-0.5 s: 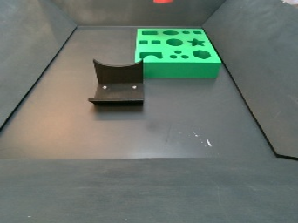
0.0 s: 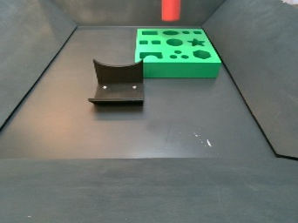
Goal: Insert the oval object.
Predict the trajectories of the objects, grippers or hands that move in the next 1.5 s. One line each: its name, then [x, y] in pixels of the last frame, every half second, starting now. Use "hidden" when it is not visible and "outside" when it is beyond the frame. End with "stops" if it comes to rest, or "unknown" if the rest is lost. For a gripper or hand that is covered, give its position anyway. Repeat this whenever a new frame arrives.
red oval peg: [171, 10] [169, 15] [170, 17] [171, 18]

